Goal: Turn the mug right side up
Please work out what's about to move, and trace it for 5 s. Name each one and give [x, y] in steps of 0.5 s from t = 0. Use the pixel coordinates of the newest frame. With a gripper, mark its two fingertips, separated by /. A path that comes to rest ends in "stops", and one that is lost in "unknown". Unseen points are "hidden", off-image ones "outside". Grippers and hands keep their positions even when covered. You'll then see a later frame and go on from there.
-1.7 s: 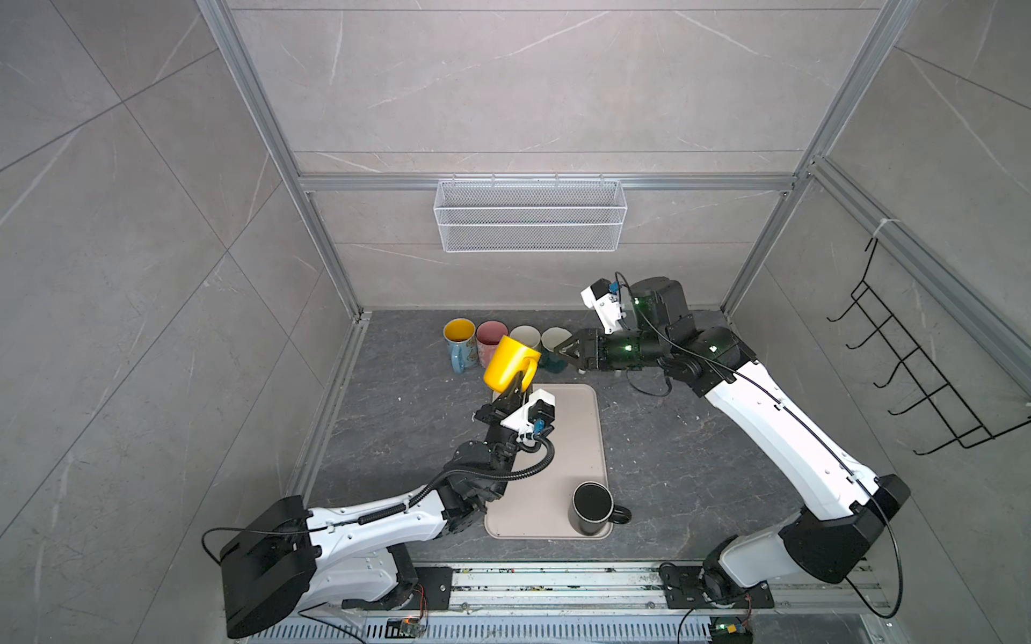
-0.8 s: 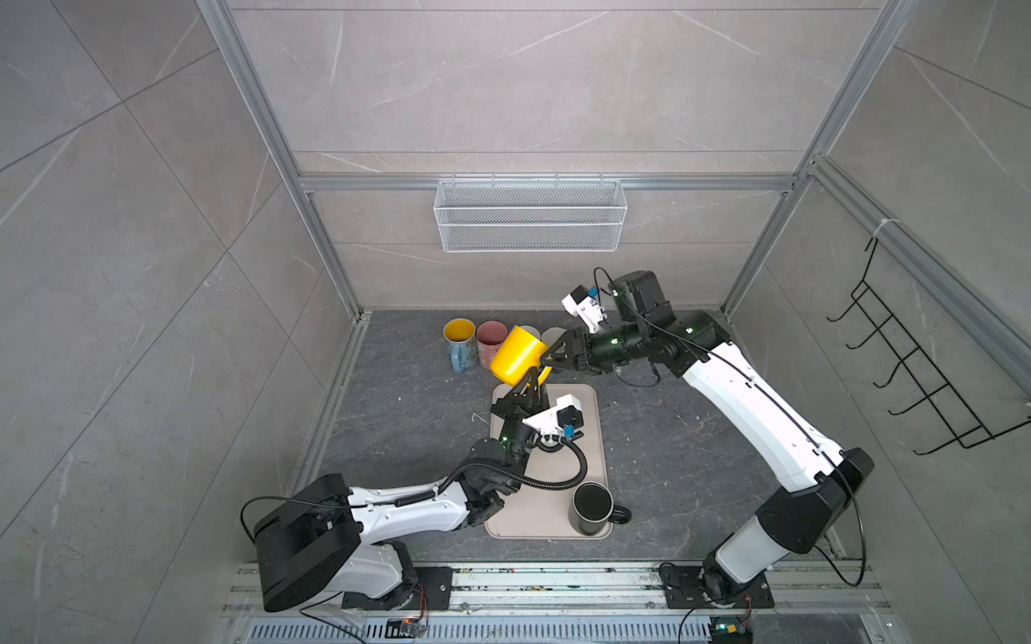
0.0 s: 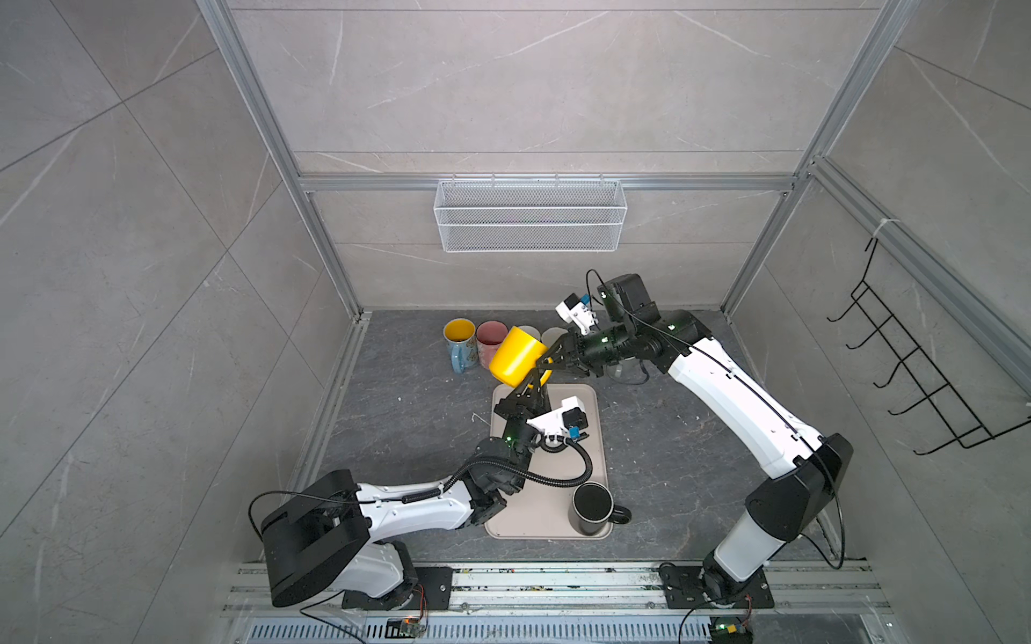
yellow mug: [519, 359] [519, 361] [518, 362] [518, 361] [519, 359] [556, 341] [586, 365] [615, 392] [627, 409] stops
left gripper: [535, 370]/[543, 377] [536, 373]/[544, 379] [534, 373]/[544, 381] [530, 372]/[543, 382] [525, 372]/[541, 385] [509, 370]/[530, 383] [477, 365]/[506, 372] [482, 374]/[496, 381] stops
right gripper: [540, 356]/[544, 367] [542, 359]/[546, 371] [542, 361]/[545, 372] [540, 363]/[543, 372] [540, 362]/[543, 370] [570, 346]/[574, 354] [598, 369]/[599, 377] [618, 396]/[619, 405] [623, 417]/[630, 422] stops

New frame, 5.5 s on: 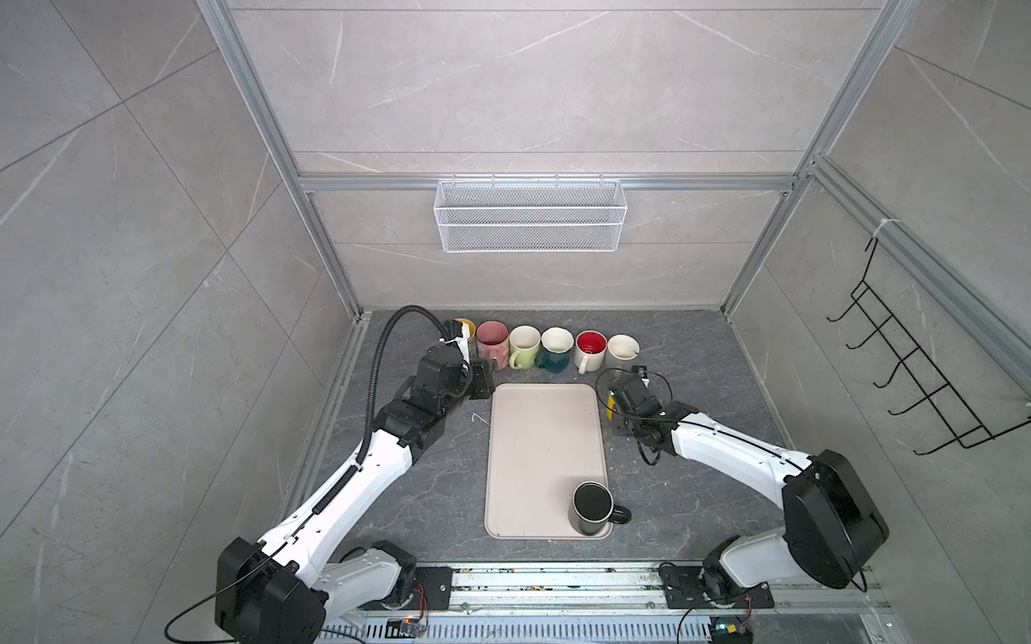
left gripper: [480, 369]/[491, 382] [479, 370]/[490, 382] [477, 371]/[488, 384] [475, 372]/[486, 385] [474, 373]/[485, 386] [469, 382]/[478, 394] stops
right gripper: [620, 419]/[628, 422] [619, 418]/[629, 422] [618, 417]/[631, 423] [613, 416]/[629, 424] [604, 413]/[623, 426] [599, 467]/[622, 481] [612, 481]/[628, 506] [614, 501]/[625, 522] [614, 502]/[623, 520] [611, 501]/[617, 517] [607, 496]/[612, 510]

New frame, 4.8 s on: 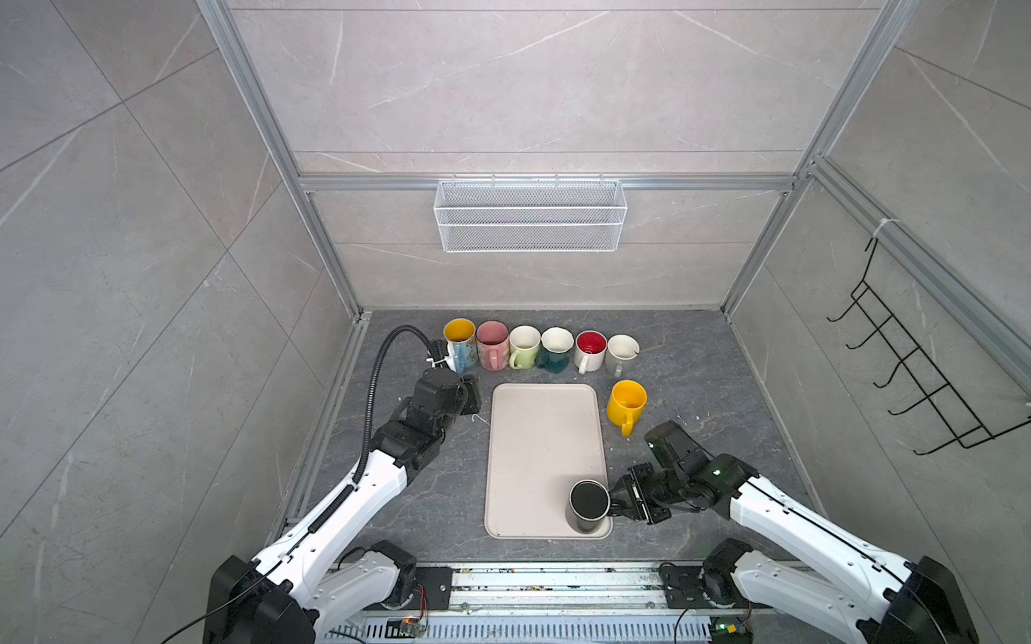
black mug: [590, 506] [585, 506] [583, 506] [575, 485] [566, 466] [554, 444] [548, 415] [550, 391] [551, 369] stops
left gripper: [469, 383]/[478, 398] [467, 385]/[477, 399] [467, 385]/[477, 399] [467, 385]/[477, 399] [468, 383]/[477, 397] [488, 370]/[491, 385] [516, 360]/[512, 376] [527, 372]/[524, 387] [536, 382]/[532, 397] stops
right gripper: [609, 497]/[614, 512] [604, 494]/[609, 507] [601, 493]/[606, 504] [589, 468]/[595, 477] [575, 443]/[582, 452] [557, 429]/[564, 437] [547, 419]/[555, 426] [543, 406]/[553, 412] [540, 392]/[551, 398] stops

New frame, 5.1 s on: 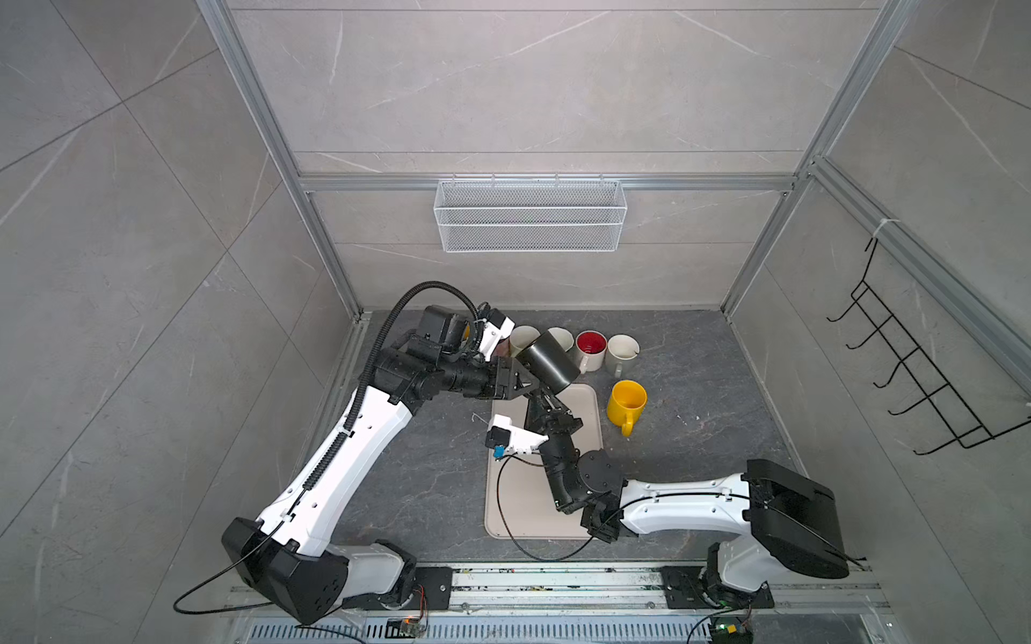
black mug: [548, 364] [548, 367] [548, 369] [549, 371] [533, 367] [506, 358] [462, 359] [460, 376] [462, 383] stops
left gripper: [538, 378]/[535, 391] [536, 377]/[533, 386] [535, 378]/[533, 386] [534, 380]/[532, 388] [521, 377]/[519, 385] [500, 371]/[498, 380] [459, 375]/[466, 382] [458, 390]/[466, 394] stops
right gripper: [536, 390]/[548, 394] [533, 391]/[544, 396] [532, 391]/[544, 396] [529, 394]/[544, 396] [529, 401]/[546, 395] [531, 411]/[550, 393] [532, 414]/[561, 401] [549, 426]/[570, 425] [558, 425]/[577, 436] stops

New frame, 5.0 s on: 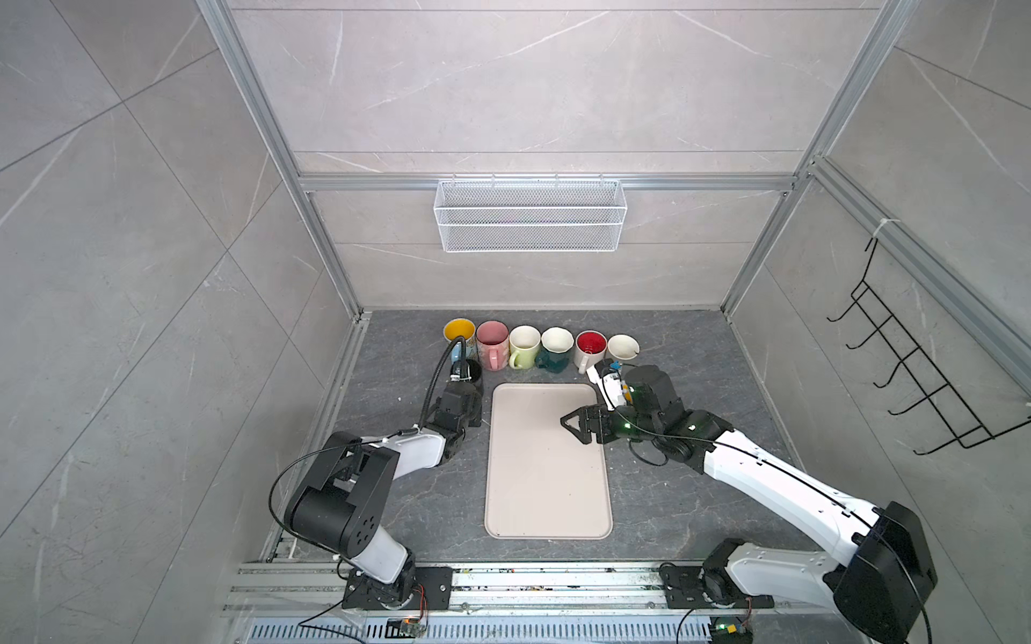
left gripper: [461, 398]/[469, 399] [459, 397]/[473, 399] [455, 395]/[475, 401] [437, 394]/[466, 402] [405, 404]/[458, 413] [382, 419]/[444, 419] [376, 421]/[439, 415] [374, 419]/[435, 414] stops
right gripper: [561, 419]/[582, 436] [561, 419]/[582, 436] [561, 419]/[582, 436] [577, 387]/[595, 411] [623, 374]/[636, 401] [644, 392]/[694, 404] [647, 404]/[710, 408] stops

